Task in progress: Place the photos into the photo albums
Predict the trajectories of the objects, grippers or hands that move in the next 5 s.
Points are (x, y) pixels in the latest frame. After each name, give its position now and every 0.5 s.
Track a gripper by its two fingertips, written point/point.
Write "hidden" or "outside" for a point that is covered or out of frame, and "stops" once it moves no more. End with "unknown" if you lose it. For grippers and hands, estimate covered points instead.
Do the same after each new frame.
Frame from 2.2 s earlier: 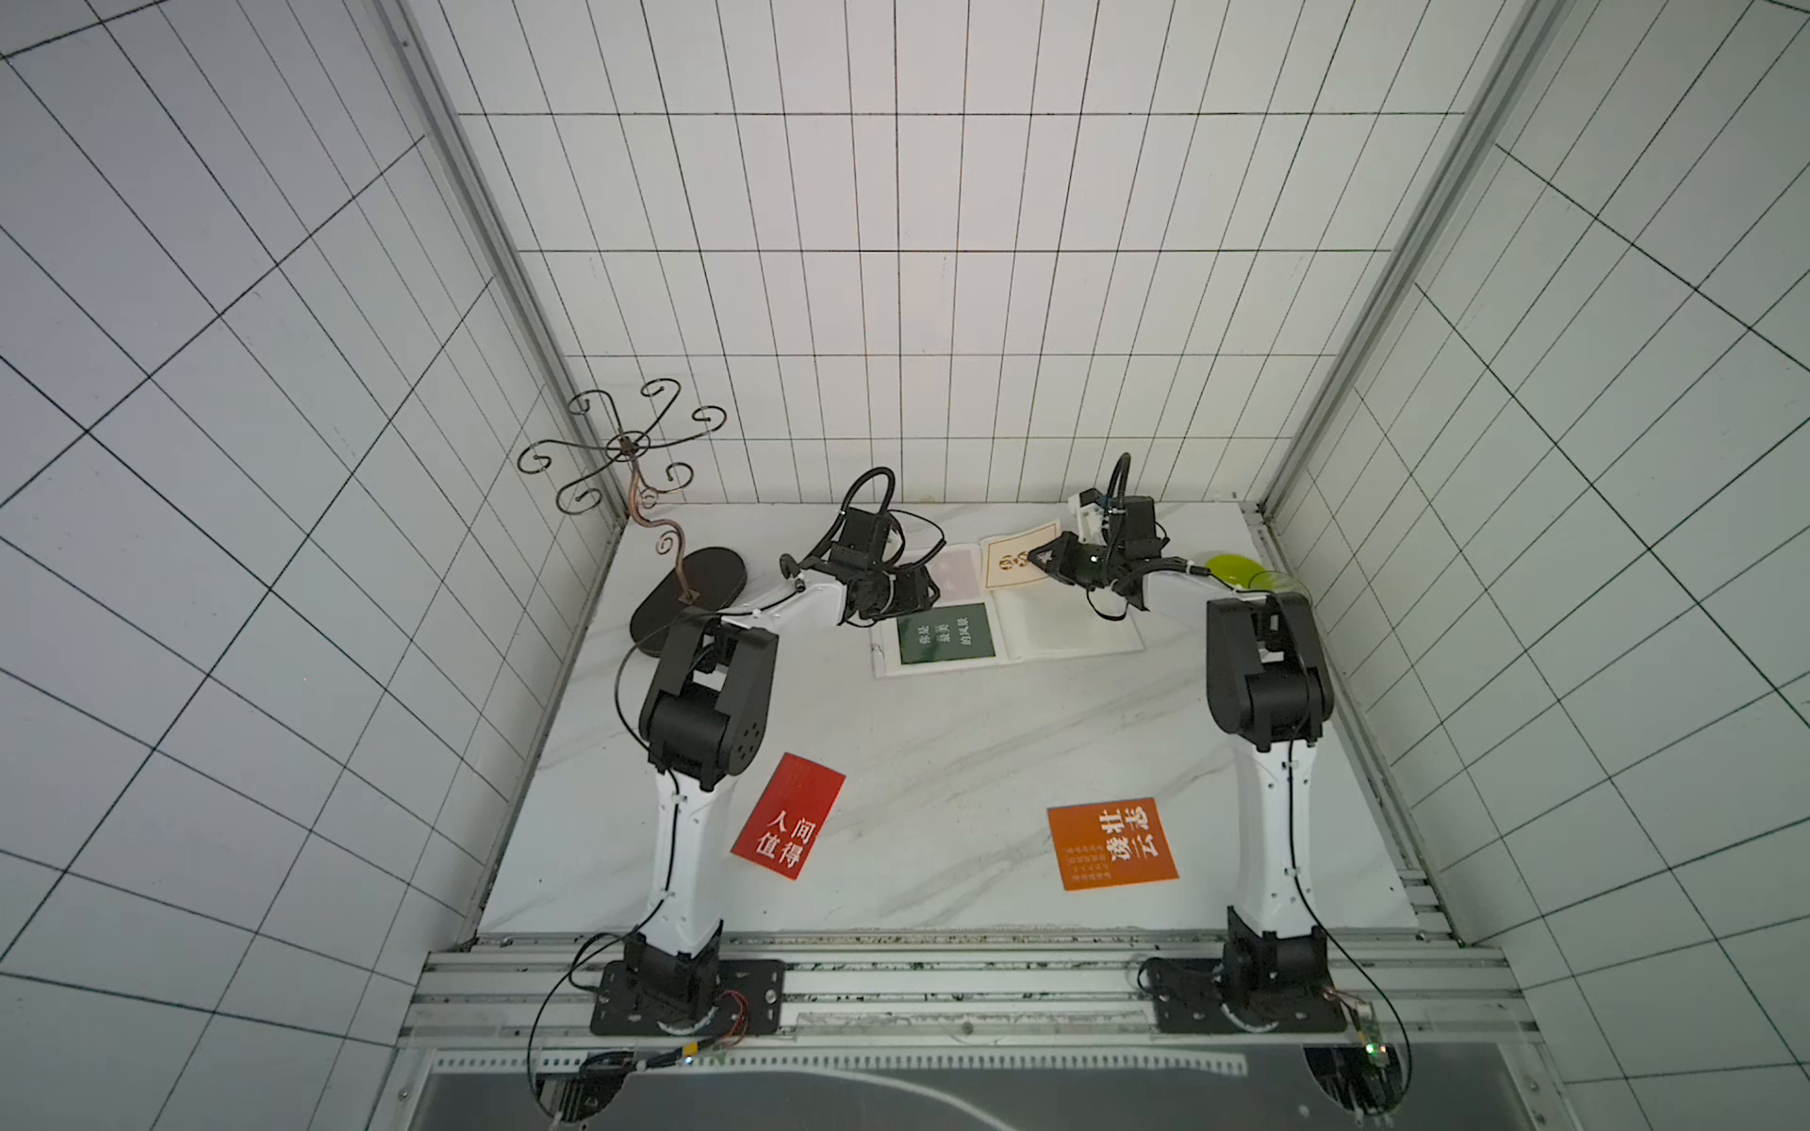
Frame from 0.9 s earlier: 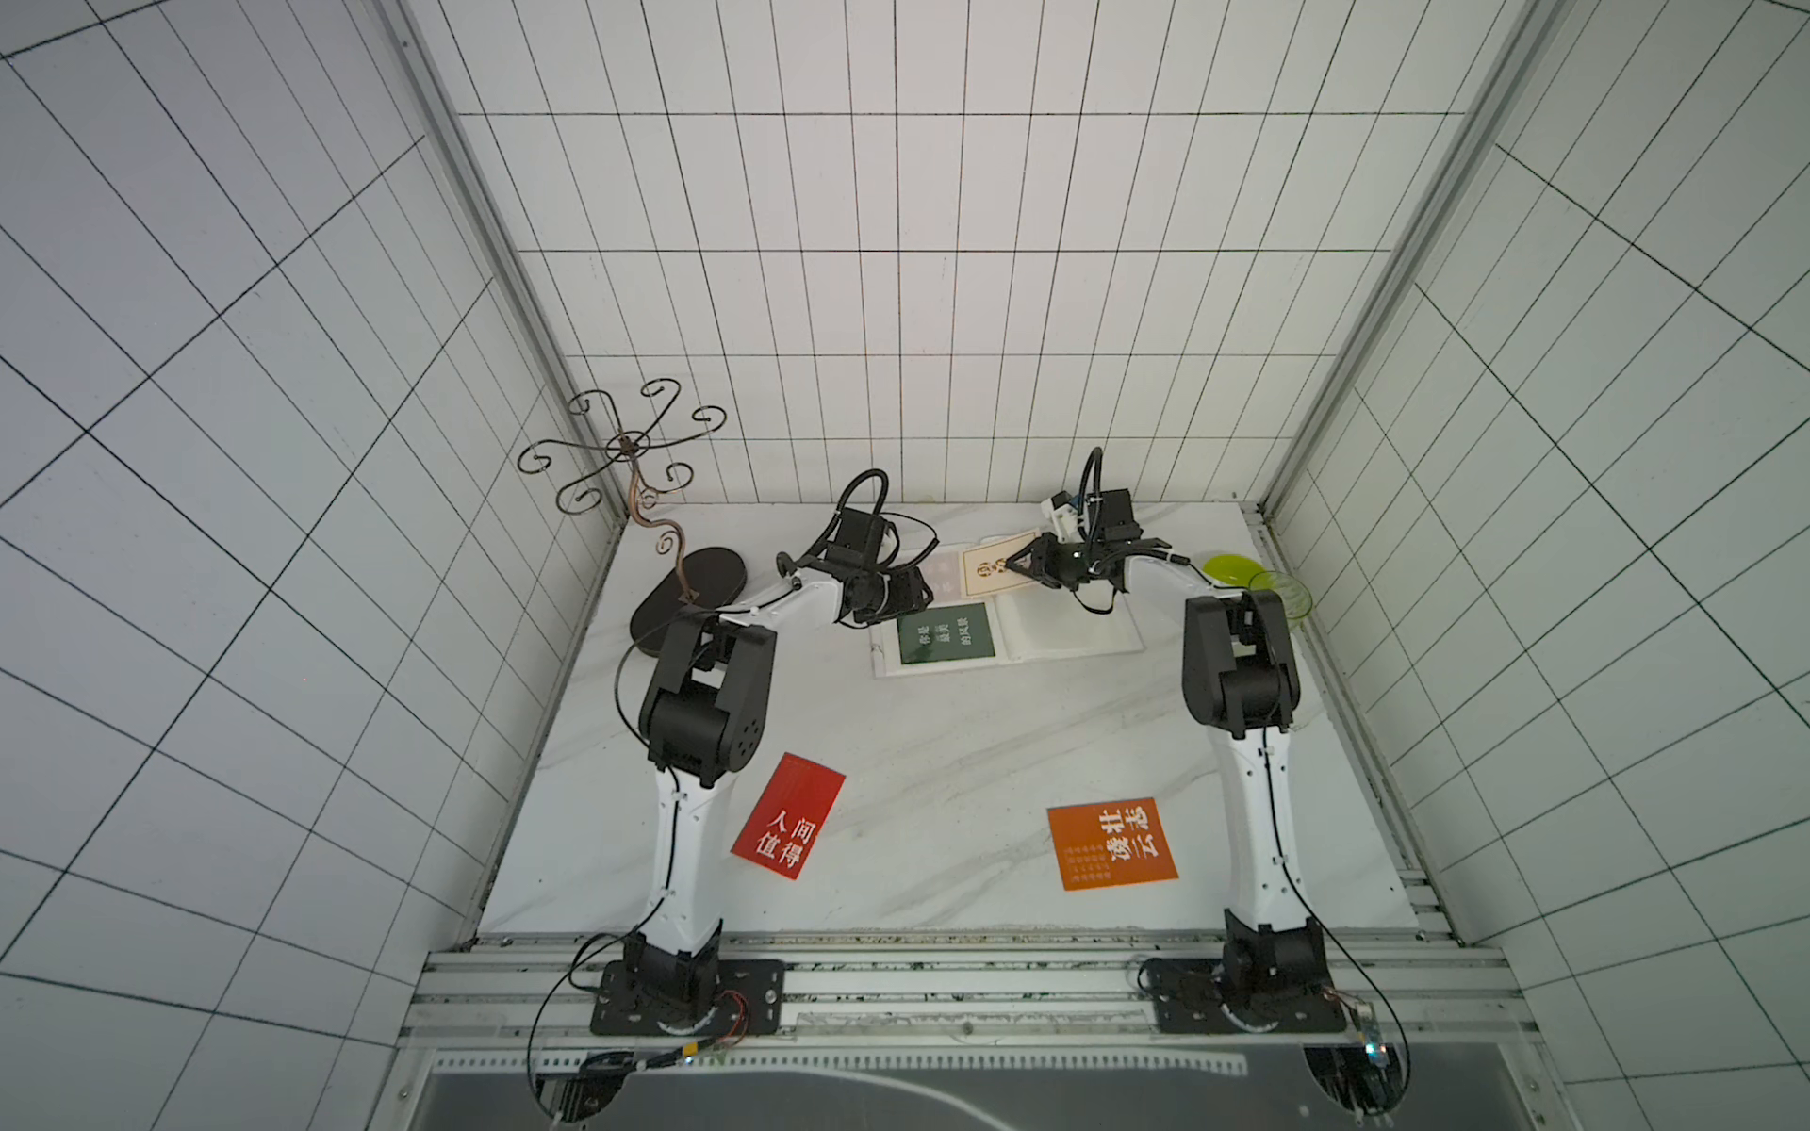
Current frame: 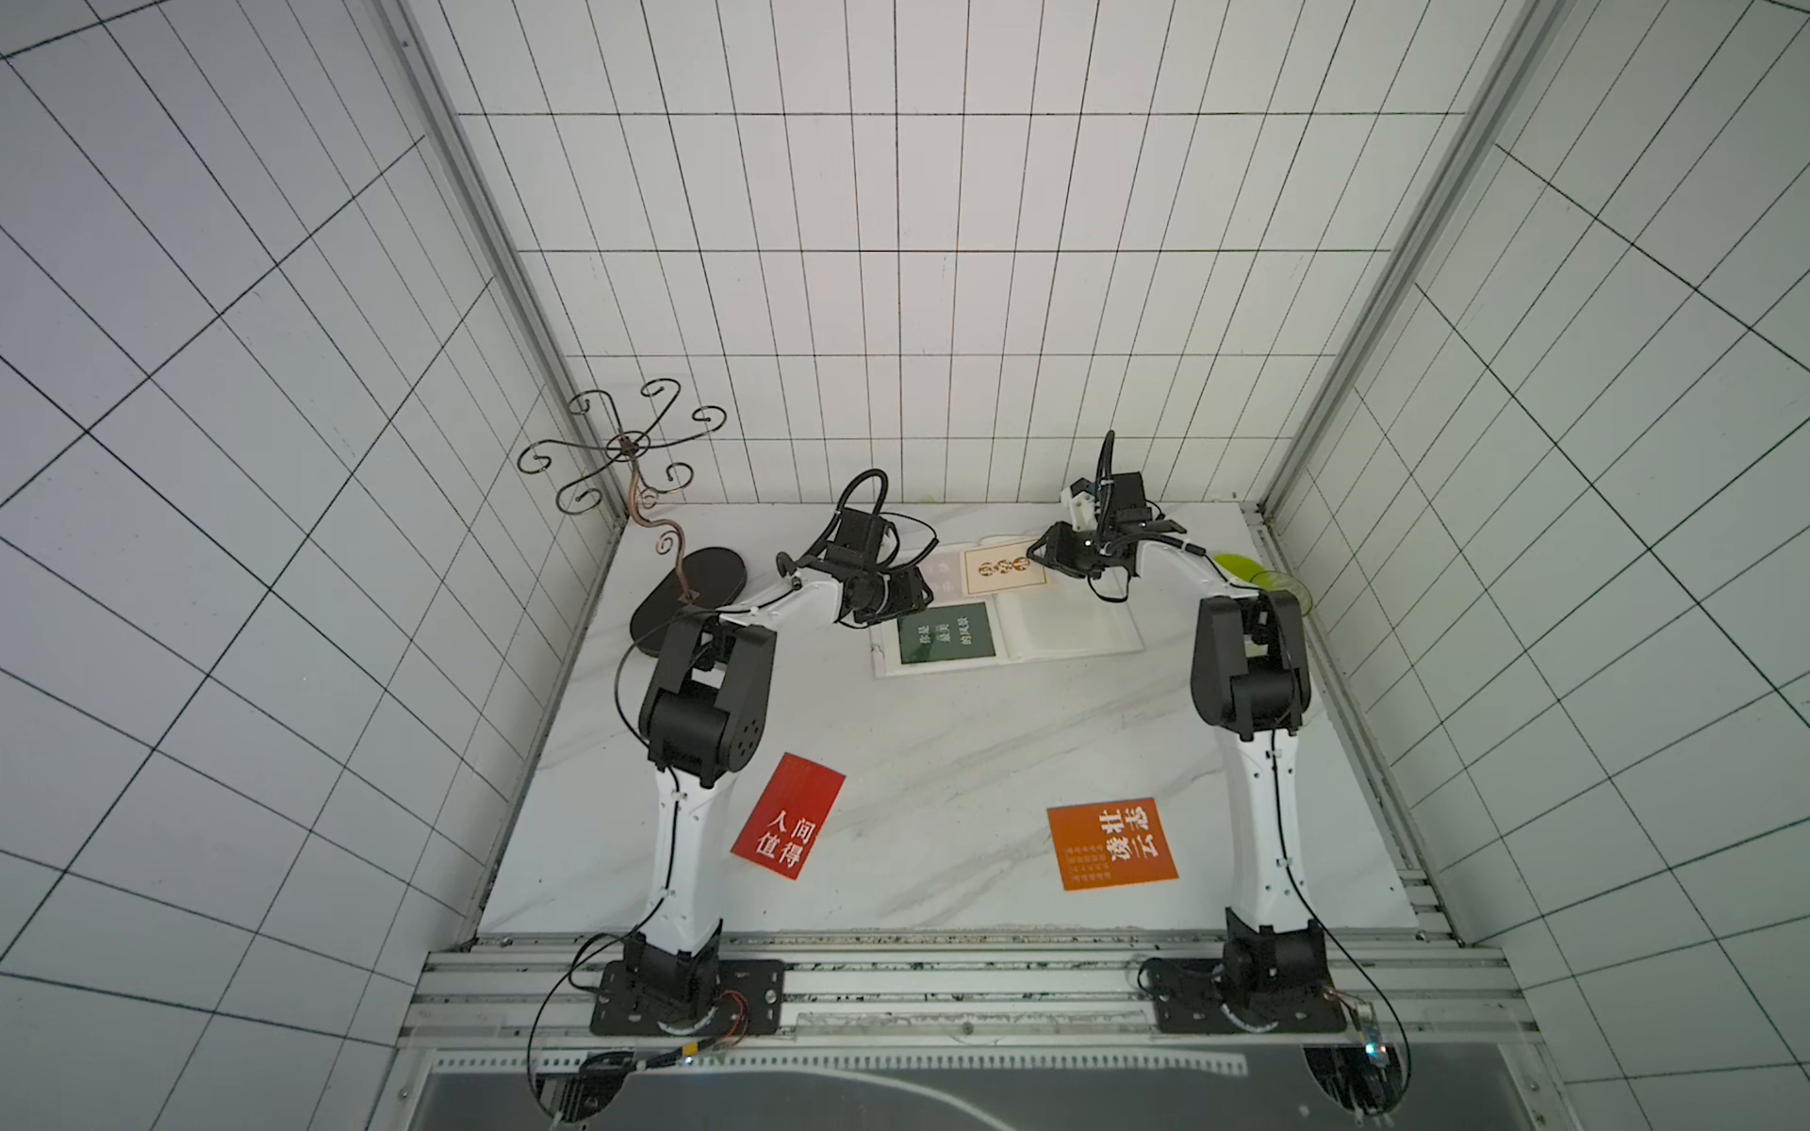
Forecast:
cream photo card with red pattern: (1004, 568) (993, 568) (978, 571) (962, 572) (951, 575) (945, 576) stops
robot's left gripper: (903, 605)/(931, 597) (902, 604)/(930, 596) (901, 604)/(929, 596) (901, 606)/(929, 597) (902, 607)/(930, 598) (903, 608)/(930, 599) (903, 606)/(931, 597) (884, 573)/(912, 563) (890, 551)/(923, 548) (918, 574)/(954, 581) (914, 573)/(951, 581)
robot's right gripper: (1028, 552)/(1041, 558) (1020, 555)/(1031, 559) (1003, 557)/(1014, 561) (983, 557)/(995, 562) (968, 556)/(979, 562) (962, 562)/(974, 569) (957, 563)/(970, 570) (974, 535)/(997, 543) (1041, 531)/(1091, 535) (1065, 619)/(1117, 621) (1062, 633)/(1111, 635)

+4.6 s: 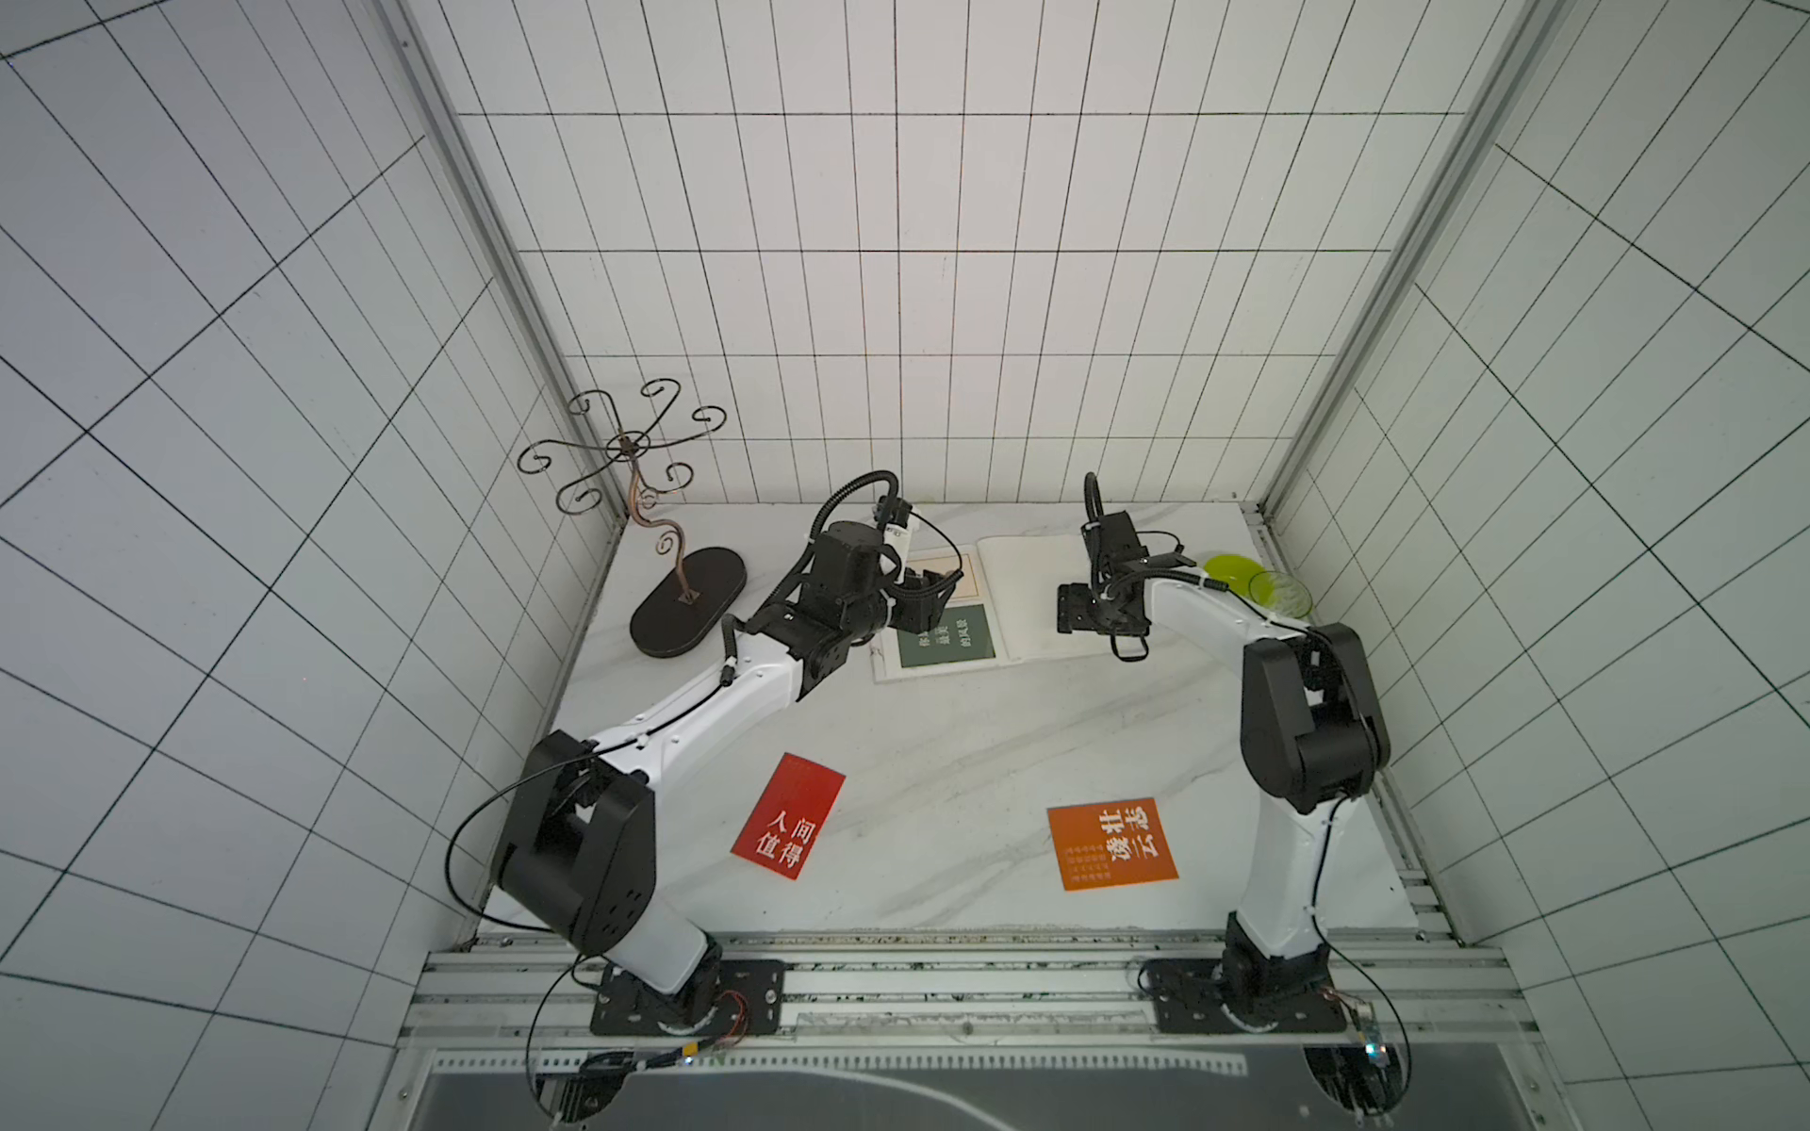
robot's left gripper: (916, 575)/(952, 583) (914, 574)/(950, 582) (912, 572)/(949, 580) (911, 573)/(948, 581) (911, 572)/(948, 580) (910, 571)/(947, 579) (900, 566)/(939, 573) (888, 561)/(927, 566) stops
robot's right gripper: (1065, 619)/(1117, 622) (1063, 636)/(1108, 638) (1064, 635)/(1110, 637) (1069, 636)/(1107, 636) (1088, 637)/(1092, 637) (1087, 634)/(1089, 634) (1054, 606)/(1056, 606) (998, 622)/(1000, 621) (968, 635)/(997, 629) (927, 646)/(953, 643) (906, 651)/(929, 651)

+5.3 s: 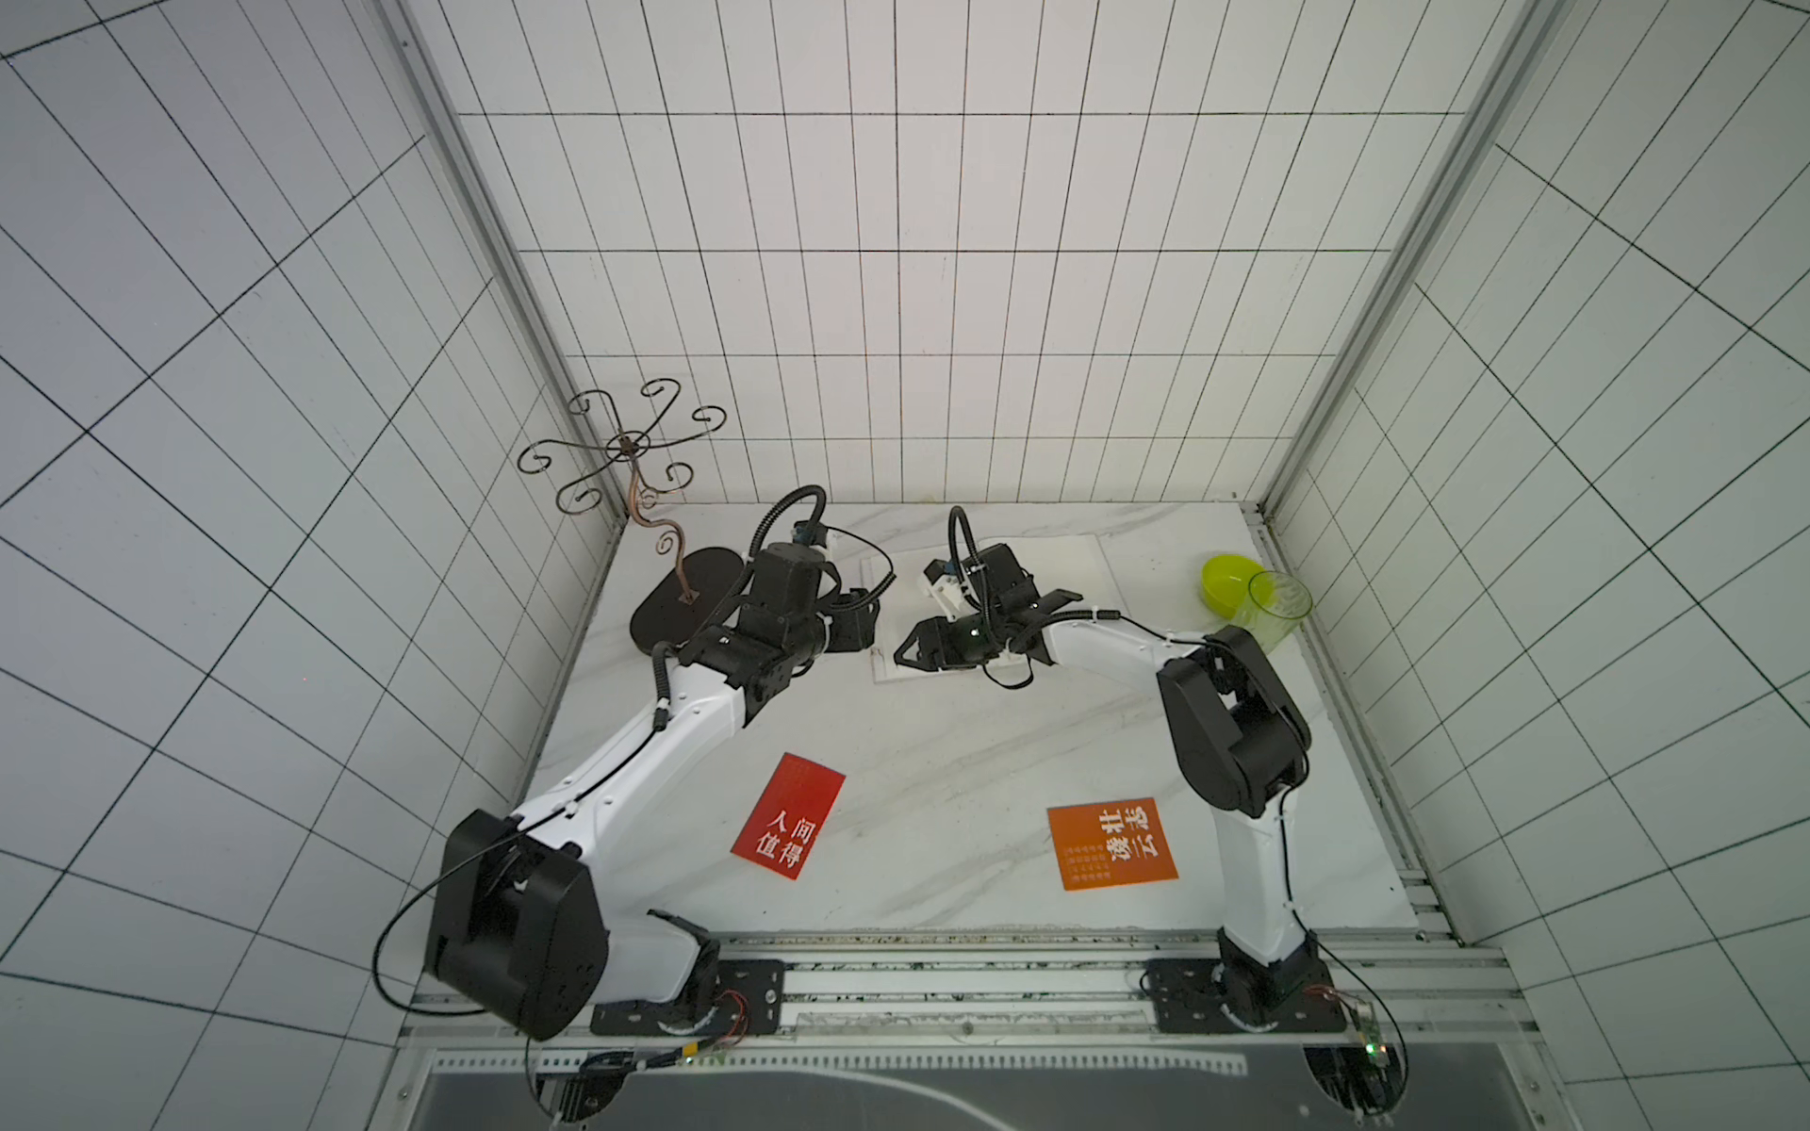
robot's left gripper: (838, 608)/(877, 605) (775, 787)/(815, 771) (748, 863)/(789, 840) stops
robot's right gripper: (894, 659)/(916, 659) (839, 710)/(859, 705) (806, 745)/(827, 739) (800, 757)/(820, 752) (797, 766)/(814, 763) (800, 770)/(810, 769) stops

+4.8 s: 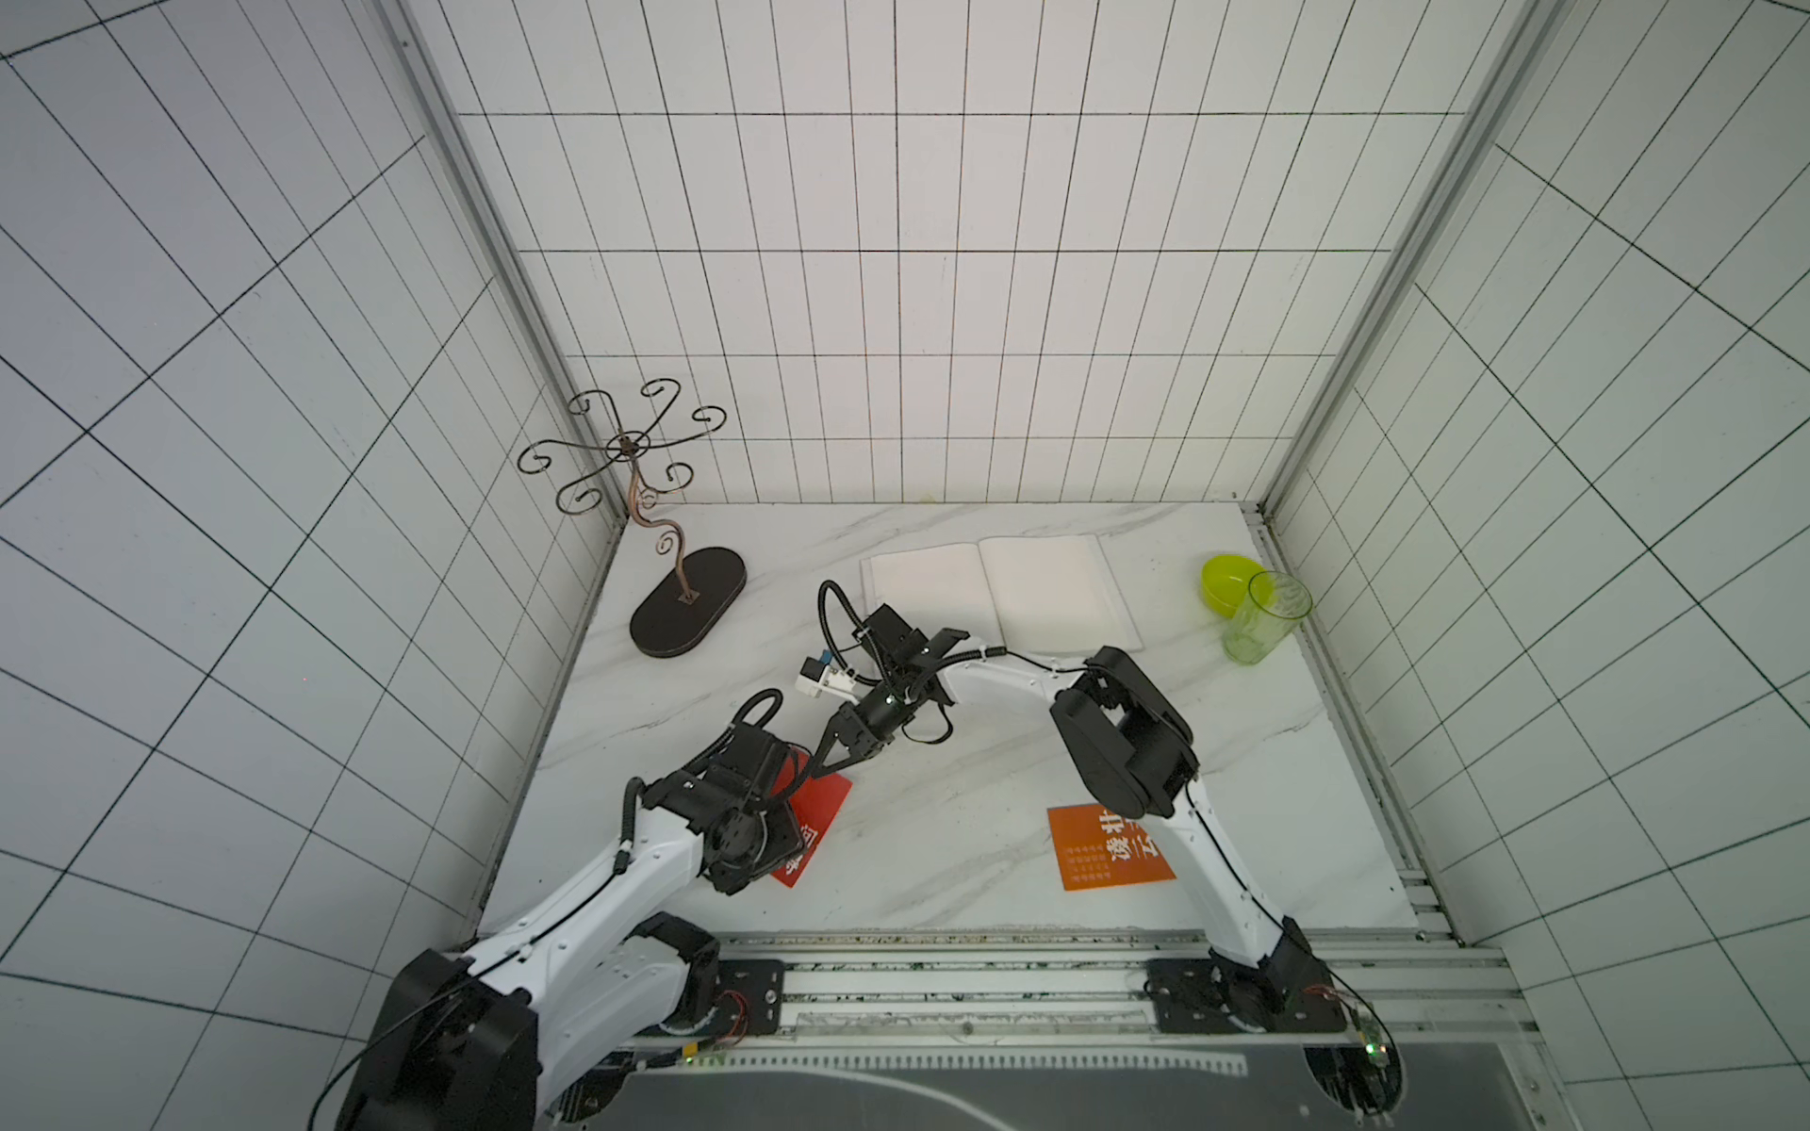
red photo card: (795, 817) (797, 813) (838, 728) (940, 620) (1032, 571) (1046, 580) (1043, 594) (1041, 601) (1041, 611) (1038, 623) (1038, 632)
robot's left gripper: (759, 869)/(798, 846) (760, 868)/(798, 845) (772, 801)/(809, 780) (808, 666)/(845, 654) (911, 593)/(945, 591) (934, 637)/(964, 637) (906, 651)/(936, 650) stops
robot's right gripper: (810, 775)/(814, 774) (813, 776)/(814, 775) (849, 705)/(849, 705) (972, 591)/(973, 591) (1063, 563)/(1064, 564) (1077, 572)/(1078, 573) (1074, 586)/(1075, 586) (1073, 593)/(1074, 594) (1075, 606)/(1076, 606) (1074, 619)/(1075, 619) (1074, 630)/(1075, 631)

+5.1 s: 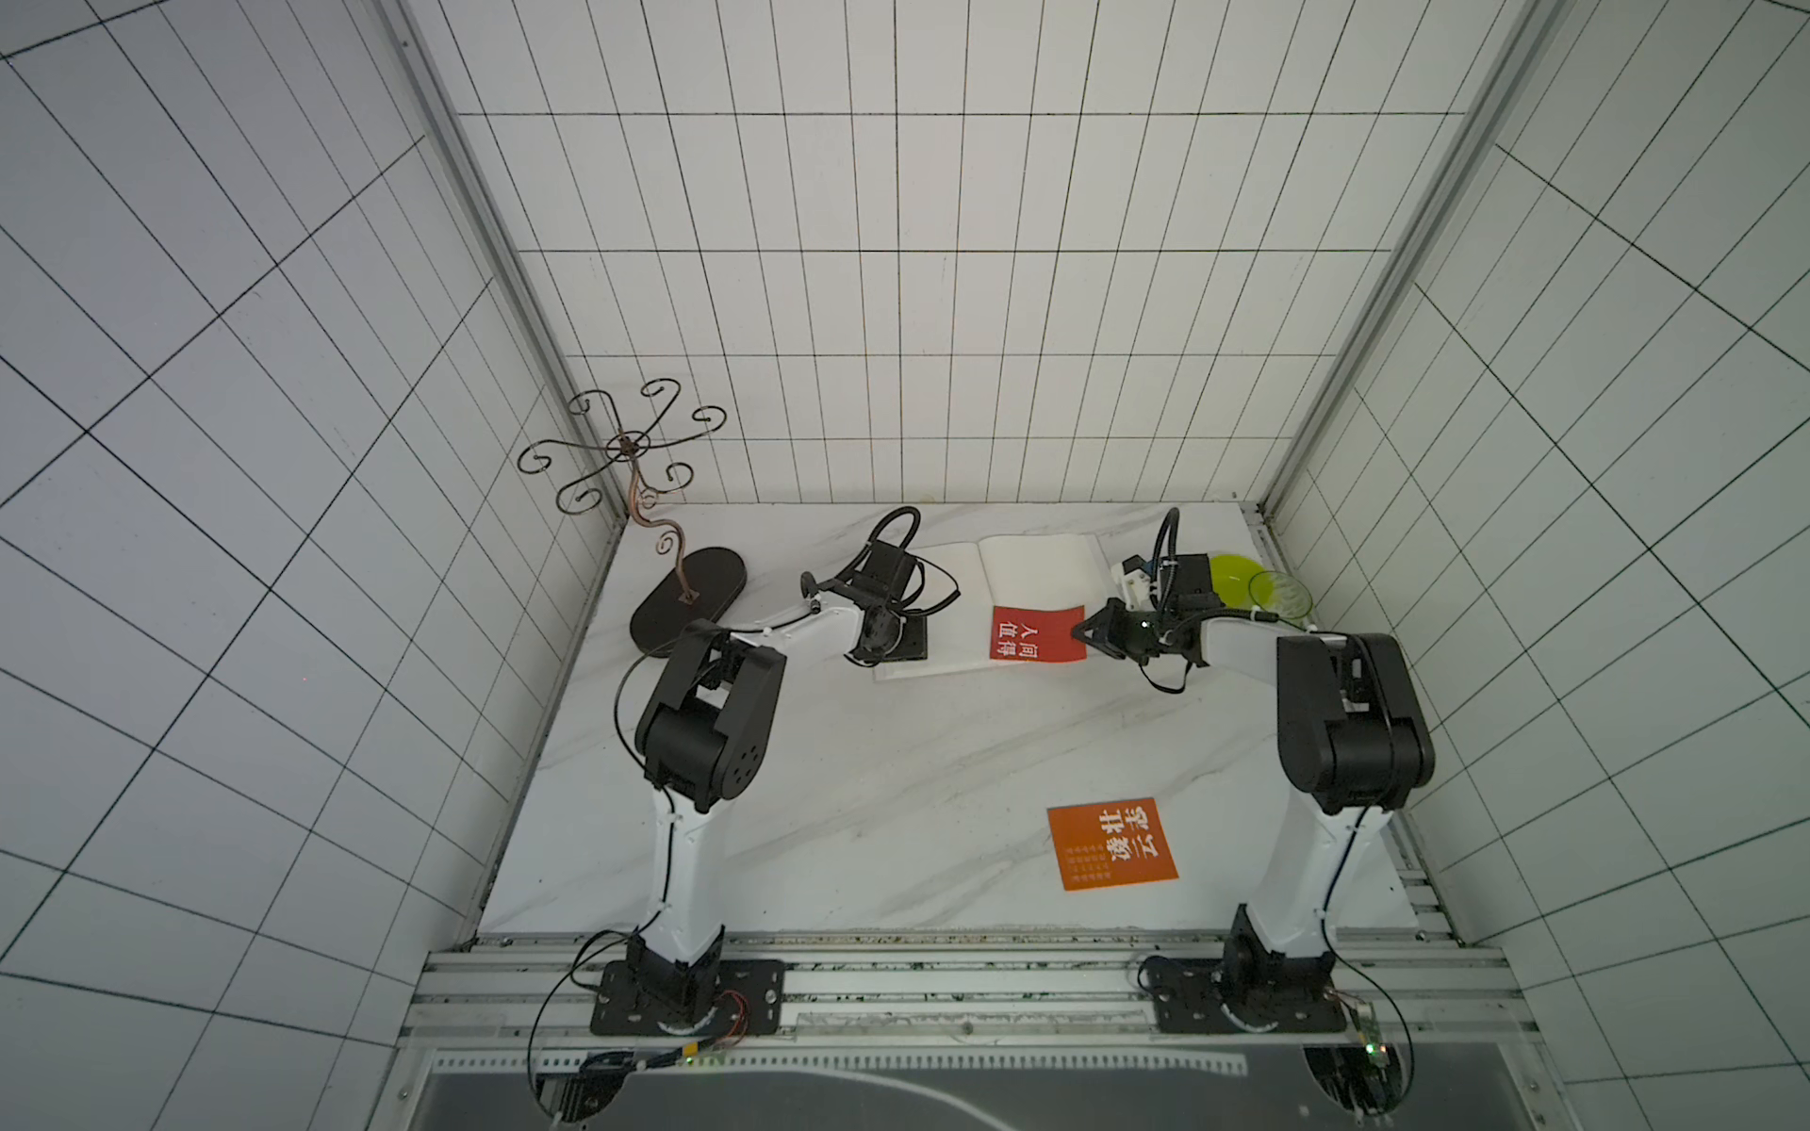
red photo card: (1038, 633) (1022, 629) (1005, 625) (995, 624) (995, 625) (979, 627) (959, 630) (947, 633) stops
robot's right gripper: (1074, 632)/(1076, 633) (1062, 629)/(1063, 630) (1044, 622)/(1045, 622) (1029, 613)/(1046, 618) (1037, 616)/(1043, 618) (1018, 612)/(1024, 614) (996, 617)/(1003, 619) (979, 619)/(988, 622) (971, 617)/(981, 621) (970, 614)/(982, 620) (995, 568)/(1012, 574)

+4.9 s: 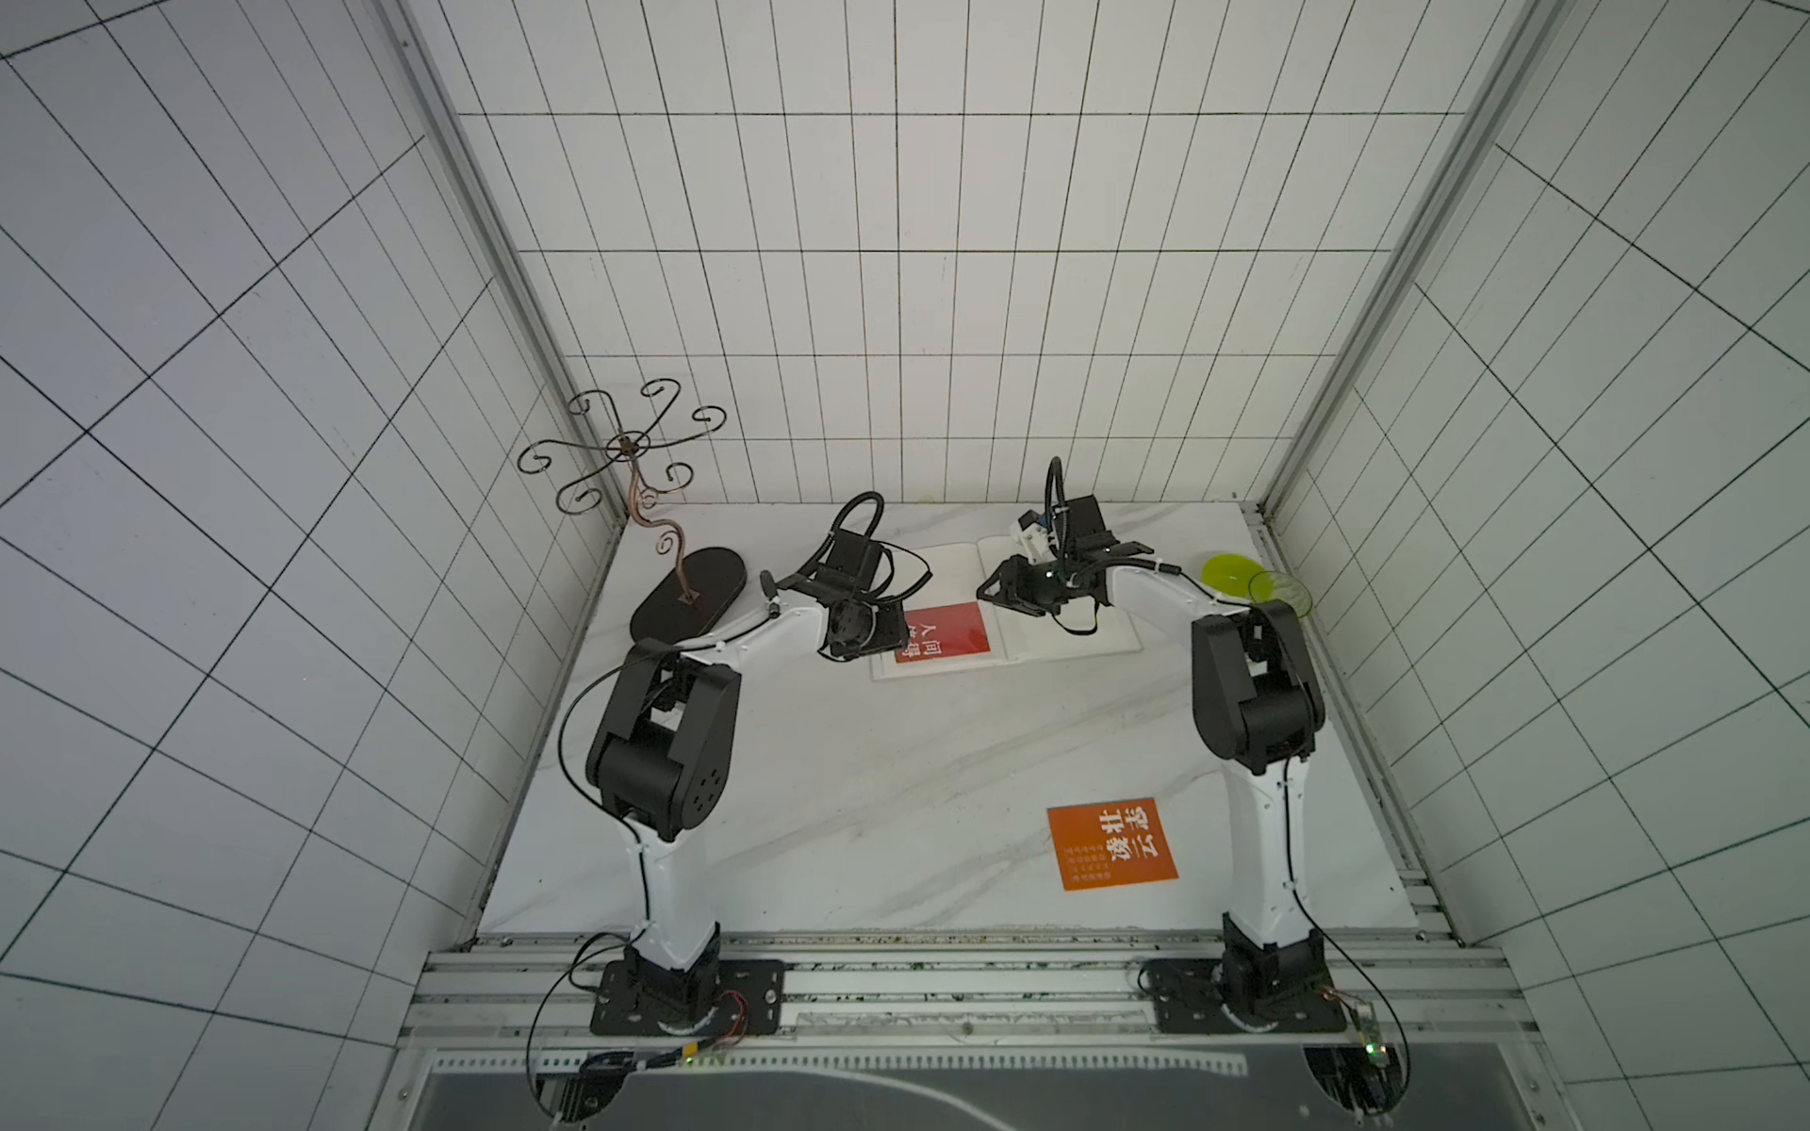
orange photo card: (1112, 843) (1112, 843) (1112, 843) (1109, 842) (1102, 839) (1099, 837) (1088, 816) (1060, 752) (1032, 684) (1013, 634) (1013, 648)
robot's left gripper: (877, 640)/(907, 634) (896, 674)/(928, 673) (982, 752)/(1017, 764) (1004, 797)/(1036, 808) (1026, 807)/(1057, 814) (1041, 812)/(1070, 816) (1043, 812)/(1053, 812) (1029, 791)/(1029, 790) (994, 653)/(995, 653) (953, 614)/(953, 614) (956, 635)/(956, 635)
robot's right gripper: (980, 591)/(996, 598) (1057, 614)/(1077, 621) (1127, 744)/(1155, 759) (1143, 815)/(1170, 839) (1129, 821)/(1154, 846) (1129, 820)/(1153, 845) (1126, 817)/(1150, 842) (1146, 803)/(1171, 827) (1170, 647)/(1199, 659) (1121, 622)/(1149, 611) (1072, 651)/(1089, 620)

